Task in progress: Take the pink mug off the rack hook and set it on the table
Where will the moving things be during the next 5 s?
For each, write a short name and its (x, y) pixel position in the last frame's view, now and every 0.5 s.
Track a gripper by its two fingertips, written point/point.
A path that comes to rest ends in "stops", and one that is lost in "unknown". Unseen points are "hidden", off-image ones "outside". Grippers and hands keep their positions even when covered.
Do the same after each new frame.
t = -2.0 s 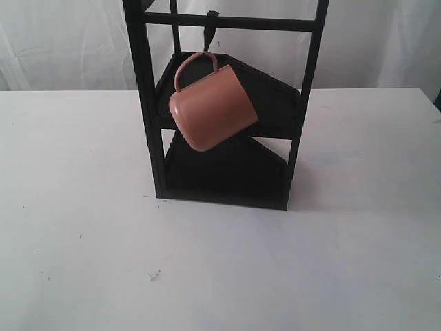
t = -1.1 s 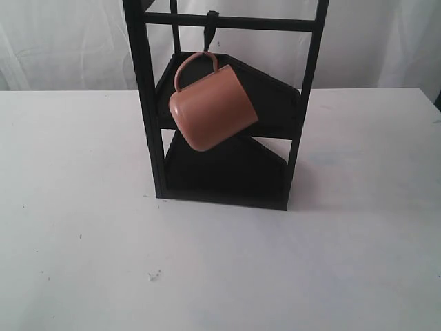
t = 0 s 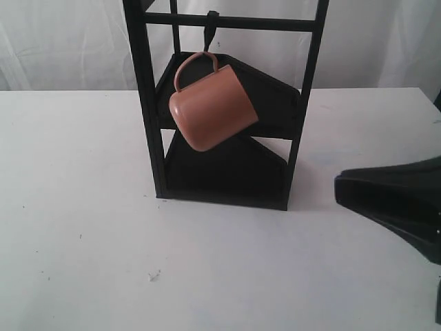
robot's right gripper: (342, 185)/(345, 182) (282, 159)/(312, 112) (259, 141)/(298, 93) (252, 130)/(290, 86) (245, 132)/(281, 92) (229, 145)/(268, 100) (226, 131)/(264, 90) (217, 124)/(255, 82) (212, 124)/(251, 84) (211, 124)/(249, 84) (206, 117)/(244, 79)

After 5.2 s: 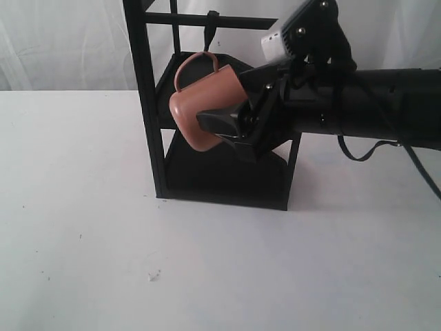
pink mug: (212, 105) (208, 105) (204, 105) (201, 103) (200, 96) (199, 89) (195, 94) (189, 121) (210, 187) (242, 223) (276, 241)
robot's right gripper: (203, 121)/(241, 85) (182, 137)/(219, 102) (179, 137)/(215, 104) (164, 141)/(200, 109) (180, 128)/(185, 124) (183, 107)/(187, 102) (181, 110)/(185, 106) (174, 148)/(178, 144) (202, 216)/(204, 210) (234, 257)/(236, 250) (267, 276)/(269, 269)

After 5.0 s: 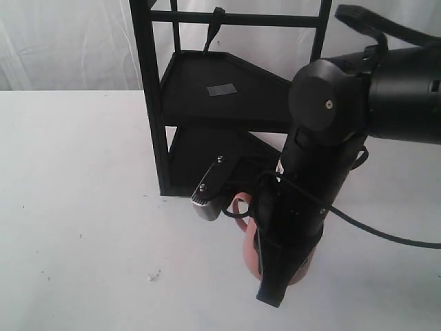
pink mug: (276, 241) (245, 239) (222, 246) (219, 247) (216, 246) (218, 252) stops
robot's right gripper: (267, 276)/(269, 269) (238, 276)/(239, 269) (214, 281)/(215, 274) (213, 287)/(215, 281) (208, 281)/(210, 275) (210, 288)/(212, 282) (208, 294)/(212, 276) (202, 270)/(207, 252) (201, 214)/(208, 194) (223, 169)/(224, 169) (251, 126)/(251, 126)

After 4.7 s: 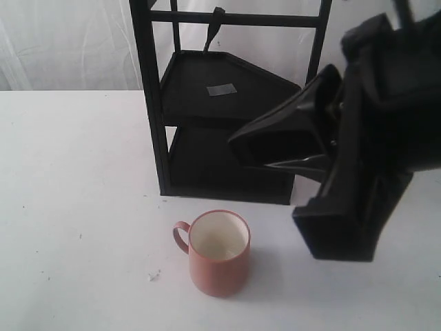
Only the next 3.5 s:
robot's right gripper: (239, 148)/(239, 148) (251, 124)/(251, 124) (292, 95)/(292, 95) (400, 216)/(401, 216) outside outside stops

